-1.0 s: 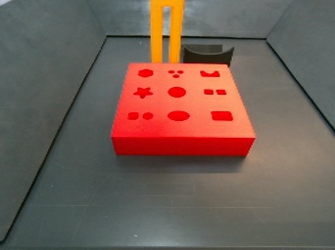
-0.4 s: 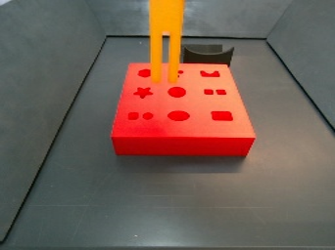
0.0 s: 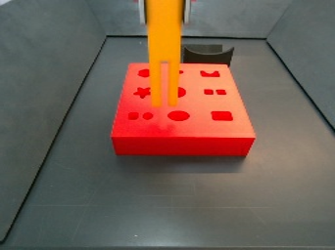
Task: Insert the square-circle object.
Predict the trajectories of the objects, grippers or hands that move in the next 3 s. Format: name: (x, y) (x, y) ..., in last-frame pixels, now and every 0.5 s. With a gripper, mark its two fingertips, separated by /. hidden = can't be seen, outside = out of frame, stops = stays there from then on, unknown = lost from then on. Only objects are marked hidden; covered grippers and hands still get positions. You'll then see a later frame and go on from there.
yellow two-pronged peg: (164, 49) (160, 60) (146, 62) (136, 66) (131, 72) (131, 84) (132, 95)
gripper: (179, 23)/(148, 24) (174, 37)/(144, 37) (159, 41)/(131, 41) (148, 45)/(120, 46) (142, 49)/(115, 49) (143, 59)/(117, 59) (143, 79)/(118, 79)

